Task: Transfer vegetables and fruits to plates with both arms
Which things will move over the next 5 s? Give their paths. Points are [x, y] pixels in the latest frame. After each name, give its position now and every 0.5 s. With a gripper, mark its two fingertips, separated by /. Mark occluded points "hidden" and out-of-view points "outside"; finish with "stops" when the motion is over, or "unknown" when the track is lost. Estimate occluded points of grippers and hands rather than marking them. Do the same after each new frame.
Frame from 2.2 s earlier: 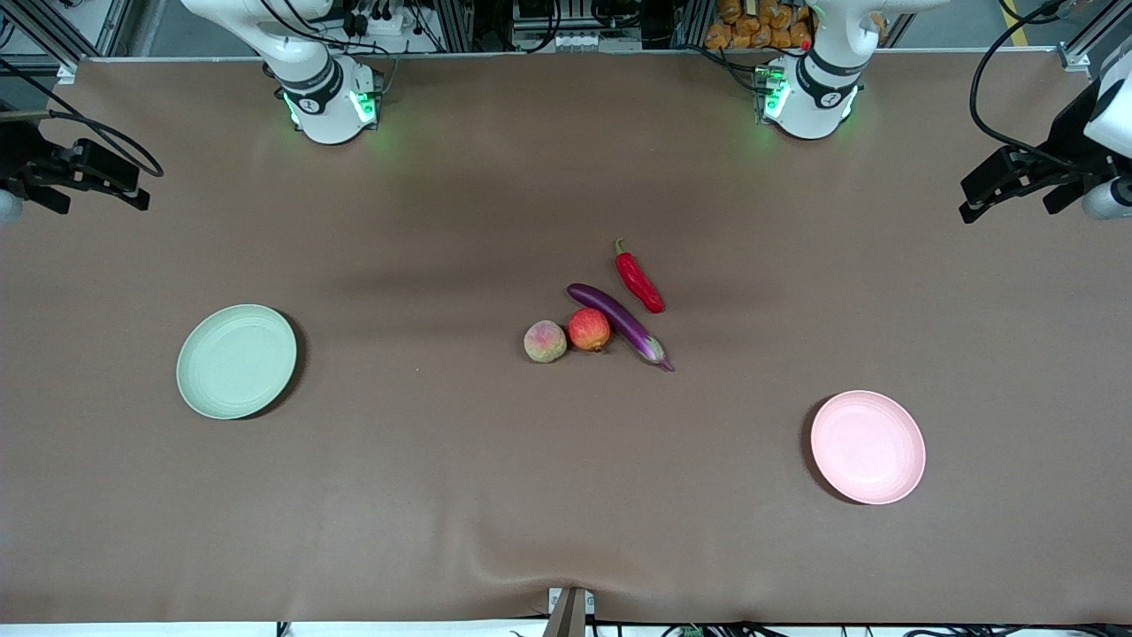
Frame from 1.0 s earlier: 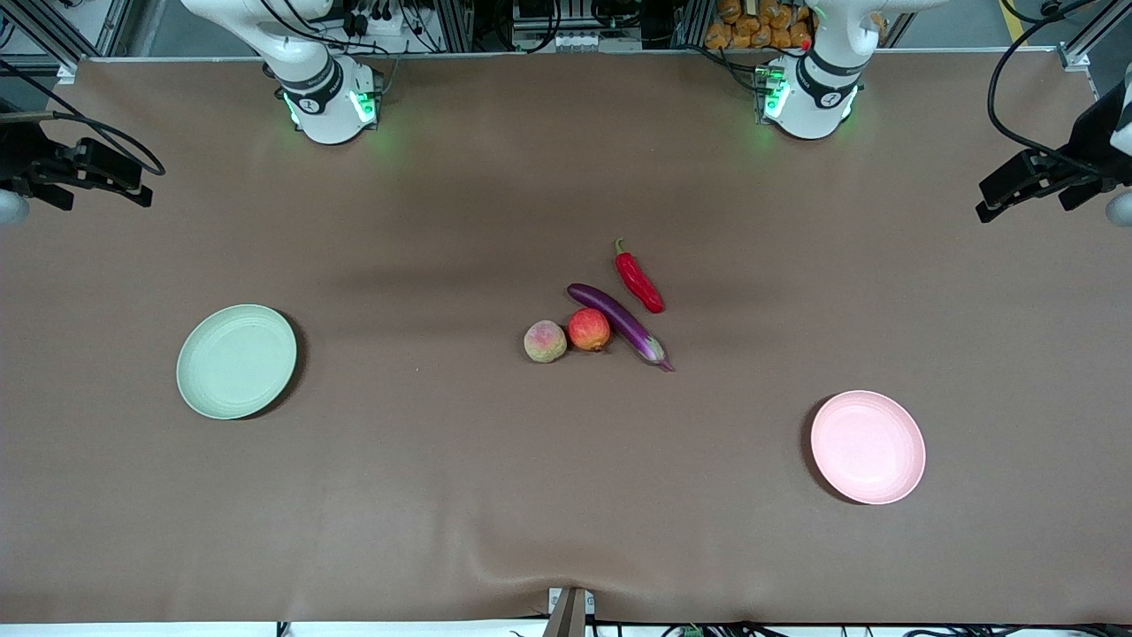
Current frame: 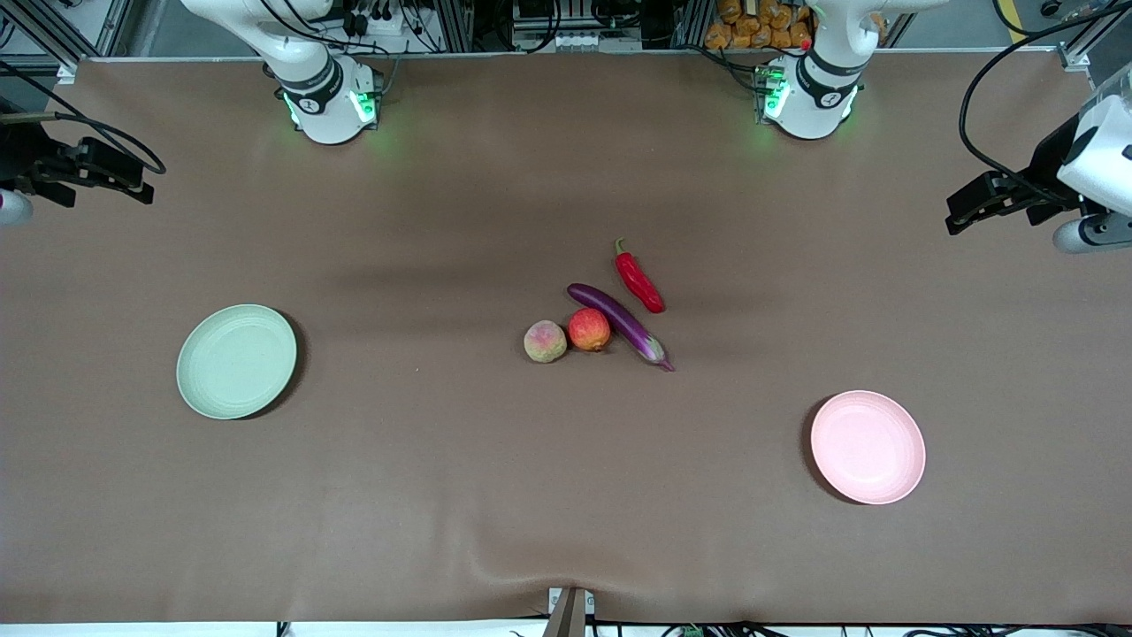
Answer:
purple eggplant: [619, 322] [619, 322] [619, 322] [619, 322] [622, 325] [627, 328] [724, 348] [857, 374] [882, 397] [870, 416] [863, 421]
robot's left gripper: [952, 229]/[1026, 219] [910, 247]/[980, 236] [777, 320]/[835, 302] [671, 339]/[716, 317] [635, 347]/[662, 326] [632, 347]/[645, 336] [730, 375]/[743, 364] [876, 408]/[892, 401] [898, 434]/[913, 428] [897, 454]/[936, 438] [920, 435]/[969, 417]
robot's right gripper: [78, 200]/[150, 197] [78, 200]/[149, 197] [77, 200]/[149, 197] [77, 199]/[148, 197] [77, 199]/[148, 196] [77, 199]/[148, 196] [81, 205]/[151, 203] [127, 254]/[191, 253] [222, 292]/[282, 300] [386, 310]/[428, 340] [491, 329]/[521, 367]

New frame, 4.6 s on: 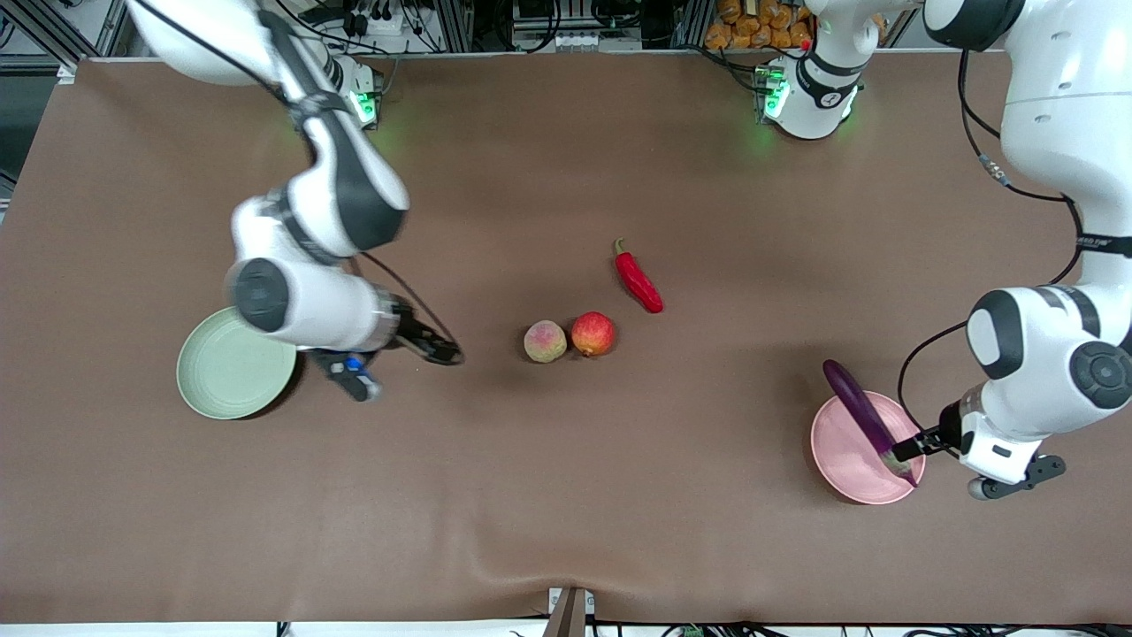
pink-green peach: [545, 341] [545, 341] [545, 341] [542, 344] [493, 343] [381, 328] [311, 325] [240, 321] [242, 323] [251, 325] hidden
robot's left gripper: [901, 455]/[945, 438] [922, 429]/[970, 408] [845, 401]/[887, 370] [751, 372]/[790, 340] [688, 352]/[726, 321] [655, 344]/[693, 315] [649, 351]/[686, 322] [693, 379]/[734, 350] [840, 380]/[888, 347] [924, 361]/[981, 329] [911, 352]/[968, 321]
robot's right gripper: [414, 315]/[453, 347] [501, 332]/[528, 370] [526, 332]/[550, 370] [533, 323]/[558, 358] [494, 335]/[514, 362] [340, 316]/[372, 339] [251, 319]/[287, 330] [216, 320]/[248, 325] [222, 320]/[256, 324] [203, 310]/[248, 318] [306, 301]/[349, 326]

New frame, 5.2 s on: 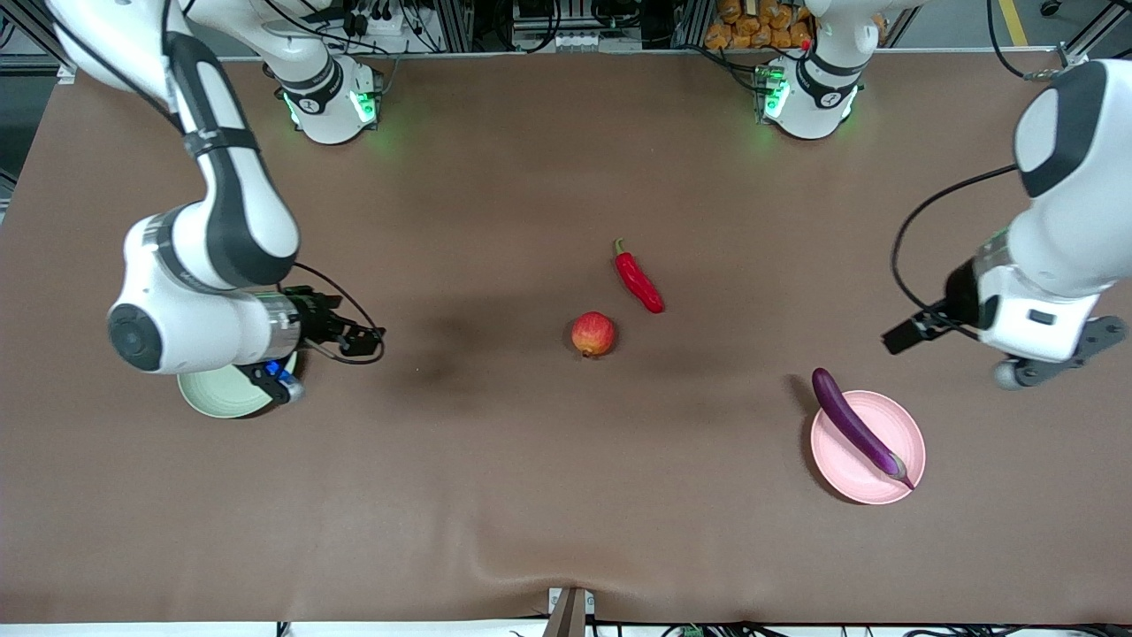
red chili pepper: [639, 280] [639, 280] [639, 280] [638, 280] [642, 283] [738, 324] [847, 363] [903, 396] [907, 414] [897, 422] [887, 430]
red pomegranate: [592, 333] [592, 333] [592, 333] [592, 333] [592, 333] [592, 333] [592, 333] [592, 333] [550, 332] [479, 331] [408, 329]
robot's left gripper: [888, 346]/[944, 317] [709, 312]/[755, 281] [634, 287]/[672, 259] [621, 281]/[656, 255] [624, 291]/[646, 276] [700, 331]/[715, 321] [842, 371]/[860, 364] [902, 403]/[918, 397] [892, 436]/[920, 422] [923, 451]/[969, 432] [998, 375]/[1067, 360]
robot's right gripper: [342, 302]/[382, 332] [392, 307]/[427, 343] [409, 313]/[439, 353] [405, 291]/[440, 331] [446, 309]/[478, 349] [475, 319]/[500, 362] [551, 328]/[575, 366] [551, 333]/[584, 362] [574, 316]/[609, 341] [553, 336]/[582, 359] [408, 322]/[446, 344]

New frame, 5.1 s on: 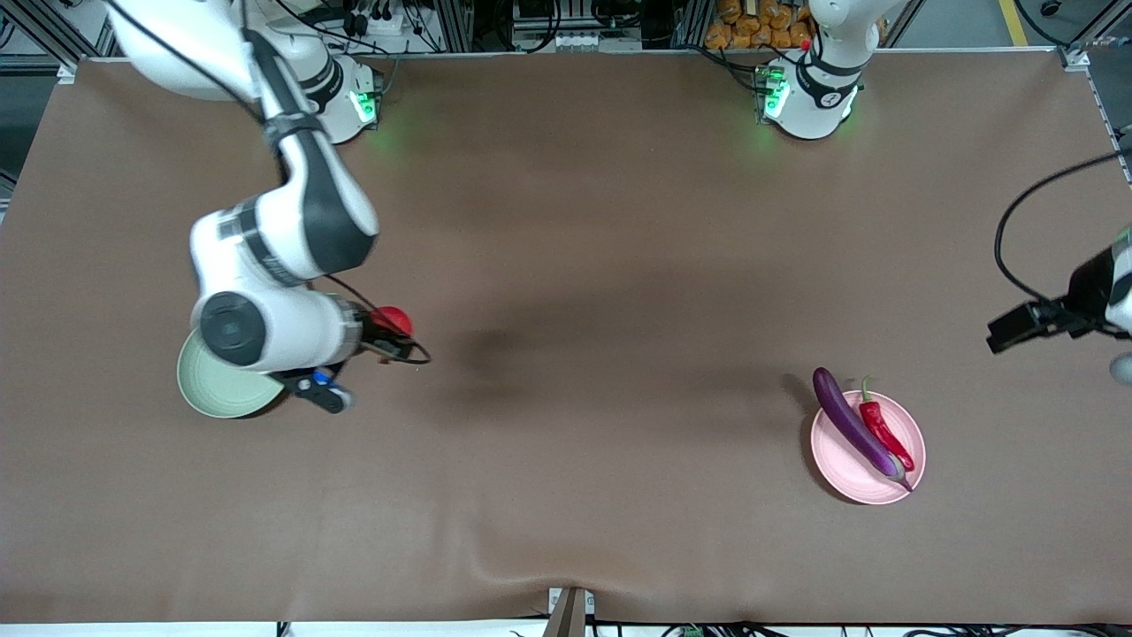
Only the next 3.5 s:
red pomegranate: [389, 329] [292, 342] [226, 363] stops
robot's left gripper: [996, 349]/[1067, 334] [983, 280]/[1059, 268] [961, 223]/[1034, 211] [944, 207]/[1017, 196] [948, 201]/[1021, 190] [956, 202]/[1029, 191] [952, 215]/[1024, 204] [959, 216]/[1032, 205]
robot's right gripper: [370, 318]/[409, 340] [271, 334]/[311, 346] [195, 356]/[231, 365] [197, 362]/[236, 373] [190, 360]/[237, 365] [112, 304]/[177, 301] [83, 245]/[156, 240] [94, 226]/[165, 223]

